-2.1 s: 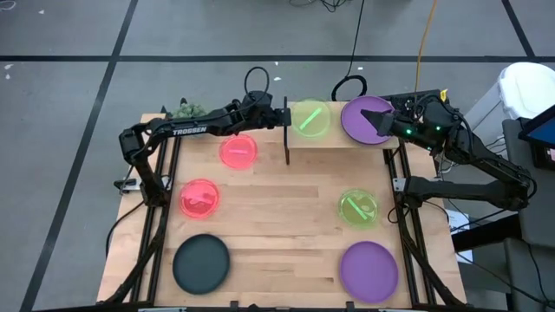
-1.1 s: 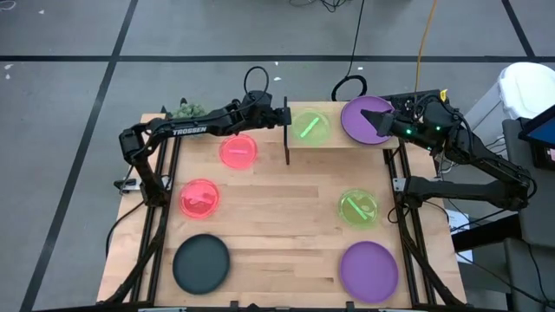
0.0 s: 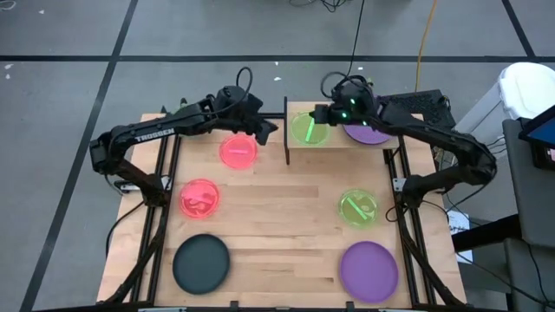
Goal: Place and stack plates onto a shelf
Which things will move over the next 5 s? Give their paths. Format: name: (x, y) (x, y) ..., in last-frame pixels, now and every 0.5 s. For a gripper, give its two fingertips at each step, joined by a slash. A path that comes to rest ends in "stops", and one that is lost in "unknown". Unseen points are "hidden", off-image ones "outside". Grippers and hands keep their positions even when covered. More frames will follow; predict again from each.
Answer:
robot's left gripper: (275, 126)/(277, 128) (277, 135)/(278, 137) (275, 133)/(277, 135) (275, 131)/(276, 134) (274, 131)/(276, 134) (252, 151)/(255, 153) (241, 162)/(244, 164) (240, 160)/(243, 161) (223, 159)/(231, 160) (219, 156)/(228, 153) (219, 169)/(229, 168)
robot's right gripper: (309, 113)/(309, 113) (308, 122)/(308, 122) (312, 127)/(312, 127) (318, 125)/(318, 125) (317, 120)/(317, 120) (317, 116)/(317, 116) (322, 131)/(322, 131) (332, 140)/(332, 140) (334, 148)/(334, 148) stops

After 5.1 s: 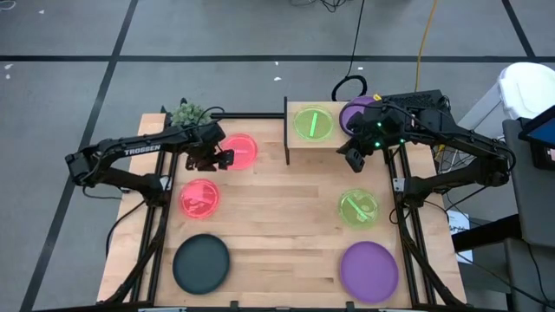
translucent pink plate: (238, 152) (238, 152) (238, 152) (238, 152) (238, 152) (238, 152) (240, 149) (254, 135) (259, 123) (268, 106) (277, 89)
robot's left gripper: (217, 170)/(227, 169) (217, 160)/(227, 156) (218, 163)/(226, 157) (220, 160)/(228, 154) (221, 160)/(228, 154) (222, 159)/(225, 157) (223, 157)/(223, 157) (238, 142)/(239, 142) (245, 131)/(245, 131) (253, 116)/(253, 116) (262, 95)/(262, 95)

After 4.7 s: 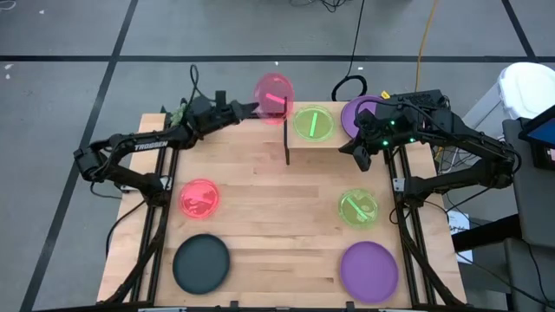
translucent pink plate: (273, 98) (281, 81) (294, 74) (304, 85) (315, 97) (318, 96) (316, 99) (314, 106) (315, 114) (313, 119) (313, 121)
robot's left gripper: (259, 105)/(259, 105) (261, 84)/(261, 84) (273, 76)/(273, 76) (294, 87)/(294, 87) (293, 96)/(293, 96) (301, 95)/(301, 95) (294, 101)/(294, 101) (292, 105)/(292, 105) (295, 108)/(295, 108) (293, 112)/(295, 112) (291, 114)/(293, 114)
robot's right gripper: (339, 150)/(339, 150) (340, 148)/(340, 148) (341, 148)/(341, 148) (357, 138)/(357, 138) stops

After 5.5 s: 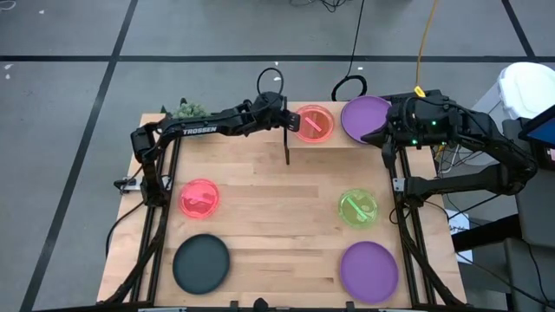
robot's left gripper: (291, 113)/(294, 114) (291, 114)/(298, 116) (264, 134)/(270, 139) (242, 171)/(244, 178) (218, 185)/(218, 192) (217, 174)/(219, 180) (216, 176)/(213, 181) (212, 182)/(208, 187) (216, 183)/(212, 188) stops
robot's right gripper: (361, 138)/(361, 138) (363, 142)/(363, 142) (354, 149)/(354, 149) (342, 170)/(342, 170) (328, 171)/(328, 171) (312, 192)/(312, 192) (311, 196)/(311, 196) stops

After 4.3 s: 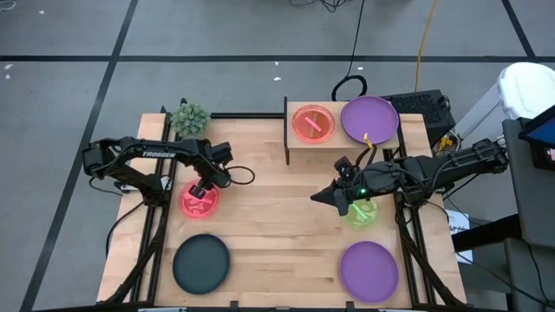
translucent pink plate: (199, 199) (202, 200) (205, 200) (208, 201) (219, 198) (233, 185) (251, 173) (274, 158) (287, 141) (294, 127) (299, 99)
robot's left gripper: (218, 184)/(214, 189) (217, 185)/(214, 190) (217, 186)/(215, 188) (220, 184)/(219, 185) (224, 179)/(224, 179) (232, 164)/(232, 164) (244, 153)/(244, 153) (260, 140)/(260, 140) (271, 126)/(271, 126) (273, 120)/(273, 120) (276, 95)/(276, 95)
robot's right gripper: (311, 196)/(311, 196) (312, 196)/(312, 196) (311, 196)/(311, 196) (311, 196)/(311, 196) (311, 196)/(311, 196) (313, 197)/(313, 197) (314, 193)/(314, 193) (324, 191)/(324, 191) (328, 190)/(328, 190) (332, 191)/(332, 191) (333, 191)/(333, 191)

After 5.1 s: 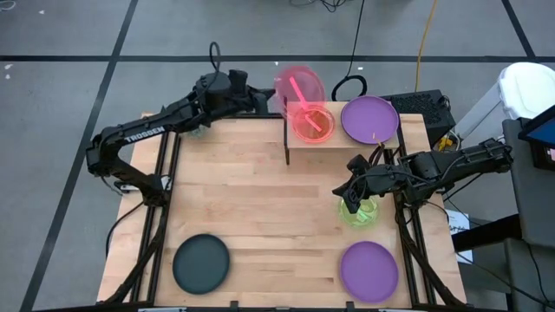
translucent pink plate: (299, 93) (309, 92) (314, 99) (315, 104) (314, 107) (315, 113) (314, 117) (315, 122) stops
robot's left gripper: (275, 91)/(275, 91) (283, 87)/(283, 87) (293, 97)/(293, 97) (294, 101)/(294, 101) (292, 104)/(292, 104) (294, 108)/(294, 108) (293, 111)/(293, 111) (292, 110)/(295, 111) (300, 125)/(302, 127) (287, 162)/(289, 165) (272, 203)/(273, 207)
robot's right gripper: (333, 191)/(333, 191) (333, 191)/(333, 191) (333, 191)/(333, 191) (333, 191)/(333, 191) (333, 191)/(333, 191) (332, 191)/(332, 191) (332, 191)/(332, 191) (332, 191)/(332, 191) (333, 191)/(333, 191) (336, 208)/(336, 208) (350, 229)/(350, 227)

